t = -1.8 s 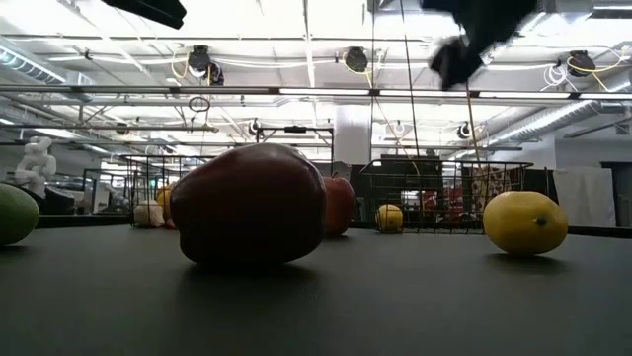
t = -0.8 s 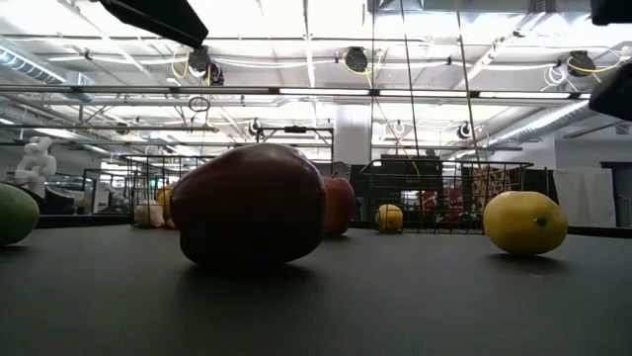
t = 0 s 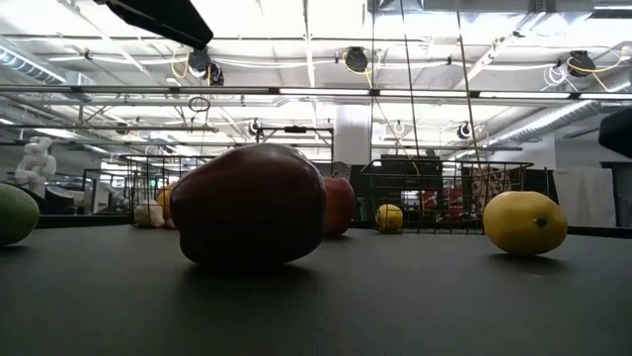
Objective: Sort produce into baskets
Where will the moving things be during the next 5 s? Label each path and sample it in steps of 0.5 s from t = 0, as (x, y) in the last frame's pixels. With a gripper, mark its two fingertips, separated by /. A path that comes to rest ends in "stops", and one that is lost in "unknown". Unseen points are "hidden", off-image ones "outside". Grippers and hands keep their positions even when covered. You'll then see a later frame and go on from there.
left gripper: (211, 36)/(203, 48) (215, 35)/(205, 48) (227, 30)/(214, 45) (235, 53)/(229, 59) (277, 34)/(272, 44) outside outside outside outside outside outside
right gripper: (630, 203)/(630, 193) (625, 190)/(619, 180) (592, 104)/(553, 91) outside outside outside outside outside outside outside outside

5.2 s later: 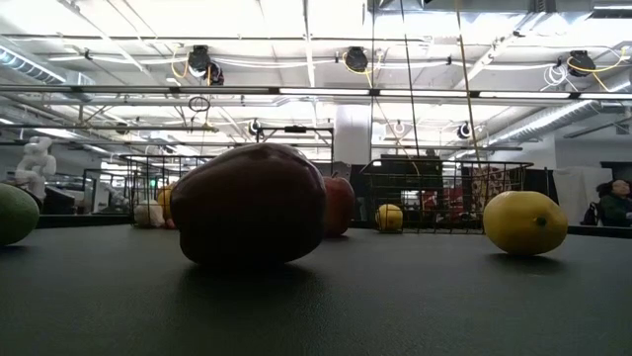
left gripper: outside outside outside outside outside outside outside (316, 2)/(311, 10) (299, 64)/(296, 68) (278, 102)/(274, 105) (244, 145)/(230, 148)
right gripper: outside outside outside outside outside outside outside outside (394, 24)/(390, 12) (397, 117)/(392, 112) (386, 143)/(381, 138)

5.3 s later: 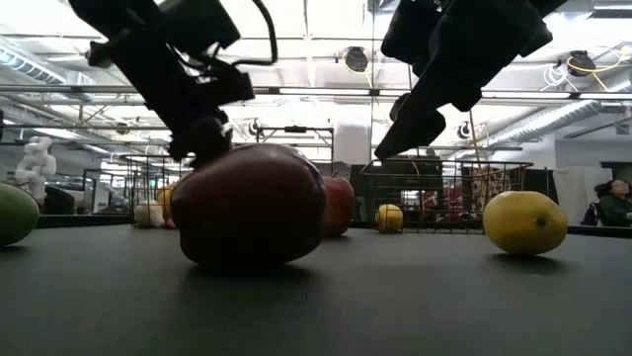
garlic bulb: hidden hidden hidden hidden hidden hidden (253, 105) (232, 89) (228, 124) hidden hidden
left gripper: (223, 170)/(203, 174) (247, 203)/(219, 201) (265, 214)/(241, 210) (267, 216)/(252, 213) (268, 217)/(260, 215) (259, 186)/(253, 186) (239, 111)/(234, 115) (225, 96)/(221, 100) (219, 129)/(215, 132) (211, 178)/(206, 180) (226, 145)/(220, 150)

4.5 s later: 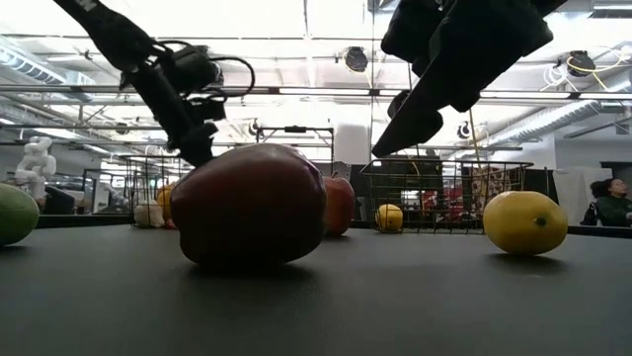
left gripper: (211, 178)/(206, 180) (226, 145)/(220, 150) (242, 113)/(234, 120) (257, 80)/(248, 90) (276, 86)/(271, 92) (284, 116)/(280, 122) (289, 137)/(285, 141) (288, 143)/(284, 146) (288, 143)/(284, 146) (287, 143)/(283, 146) (273, 148)/(267, 151)
right gripper: (376, 157)/(371, 152) (374, 156)/(369, 151) (371, 155)/(366, 149) (368, 153)/(363, 147) (383, 124)/(379, 120) (356, 127)/(350, 118) (336, 141)/(329, 129) (327, 168)/(319, 160) (327, 168)/(318, 158) (330, 162)/(313, 156) (334, 156)/(312, 150)

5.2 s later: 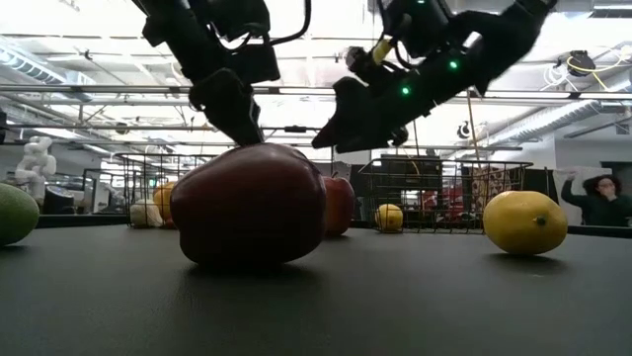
red apple with stem: (328, 207) (326, 205) (328, 206) (330, 207) (330, 207) (331, 207) (331, 207) (332, 188) (345, 121) (390, 131) (429, 161)
right gripper: (337, 152)/(312, 145) (330, 168)/(315, 160) (325, 172)/(316, 166) (325, 173)/(319, 169) (326, 176)/(322, 172) (327, 177)/(323, 173) (326, 177)/(322, 173) (327, 157)/(324, 153) (344, 91)/(340, 87) (386, 105)/(382, 102) (422, 138)/(418, 135)

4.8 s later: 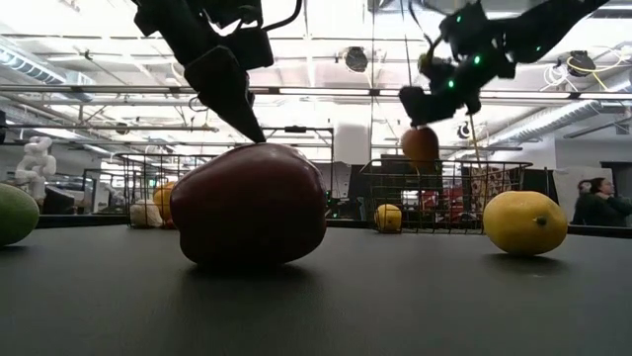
red apple with stem: (421, 149) (441, 179) (451, 201) (444, 213) stops
green lime: (3, 215) (3, 215) (3, 215) (3, 215) (3, 215) (3, 215) (3, 215) (3, 215) (45, 215) (28, 214) (35, 215)
small yellow lemon: (389, 218) (389, 218) (393, 218) (403, 218) stops
left gripper: (266, 141)/(262, 144) (264, 141)/(260, 144) (264, 139)/(260, 142) (269, 136)/(265, 139) (236, 131)/(231, 133) (41, 81)/(47, 83) outside (0, 183)/(22, 161) (30, 204)/(91, 171) (12, 170)/(59, 146) (2, 187)/(52, 163)
right gripper: (415, 127)/(411, 124) (433, 155)/(429, 152) (448, 171)/(442, 168) (457, 170)/(444, 164) (433, 89)/(431, 78) (438, 69)/(444, 54) (421, 28)/(434, 5) (415, 26)/(431, 4) (415, 26)/(431, 4) (416, 33)/(432, 10) (416, 34)/(432, 12)

